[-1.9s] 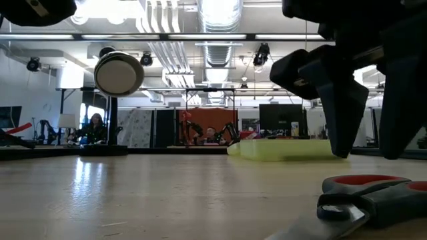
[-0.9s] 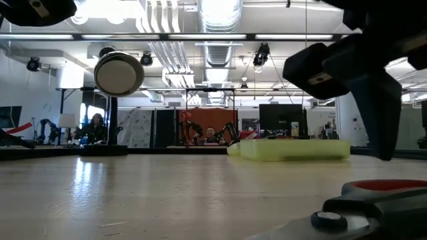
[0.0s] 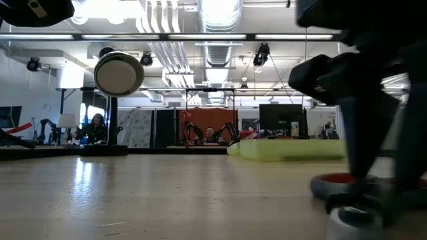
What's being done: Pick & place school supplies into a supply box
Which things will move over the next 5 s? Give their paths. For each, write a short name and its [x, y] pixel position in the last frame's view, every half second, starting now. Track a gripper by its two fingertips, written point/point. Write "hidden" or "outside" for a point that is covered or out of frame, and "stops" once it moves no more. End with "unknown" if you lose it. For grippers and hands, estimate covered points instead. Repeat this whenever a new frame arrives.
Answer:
red and grey scissors: [364, 205] [361, 204] [360, 204] [361, 204] [364, 203] [362, 202] [352, 201] [345, 174] [341, 129] [338, 84] [324, 86]
robot's right gripper: [399, 187]/[363, 179] [356, 136]/[324, 131] [380, 159]/[336, 150] [394, 167]/[345, 160] [401, 172]/[346, 164] [411, 214]/[363, 204] [390, 209]/[374, 205] [392, 171]/[377, 170] [395, 125]/[383, 126] [374, 85]/[367, 87] [345, 84]/[342, 85]

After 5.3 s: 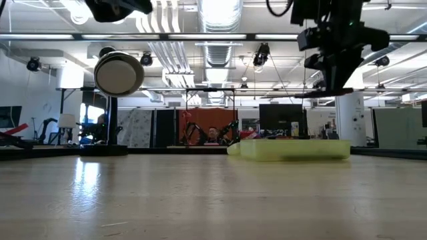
red and grey scissors: [314, 94] [305, 121] [299, 140] [300, 152] stops
robot's left gripper: [148, 7]/[148, 7] [173, 33]/[173, 33] [181, 46]/[181, 46] [181, 47]/[181, 47] [181, 47]/[181, 47] [192, 42]/[192, 42] [212, 29]/[212, 29] [221, 10]/[221, 10] outside outside outside
robot's right gripper: [334, 94]/[331, 95] [323, 119]/[321, 119] [313, 139]/[311, 139] [319, 151]/[314, 152] [314, 131]/[311, 132] [284, 79]/[284, 82] [286, 71]/[286, 72] [262, 26]/[262, 28] outside outside outside

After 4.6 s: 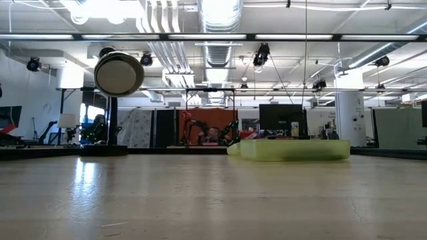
robot's left gripper: outside outside outside outside outside outside [99, 14]/[99, 14] [104, 29]/[104, 29] [107, 33]/[107, 33] [113, 40]/[113, 40] [114, 67]/[114, 67]

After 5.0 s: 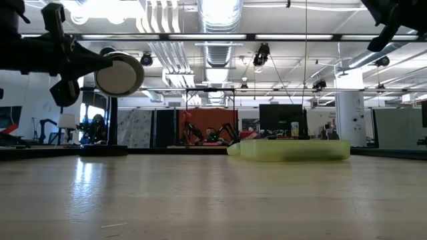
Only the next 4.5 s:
robot's left gripper: [114, 67]/[114, 67] [114, 76]/[114, 76] [114, 81]/[114, 81] [114, 91]/[114, 91] stops
robot's right gripper: outside [339, 22]/[339, 22] [332, 58]/[332, 58] [329, 81]/[329, 81] [329, 97]/[329, 97] stops

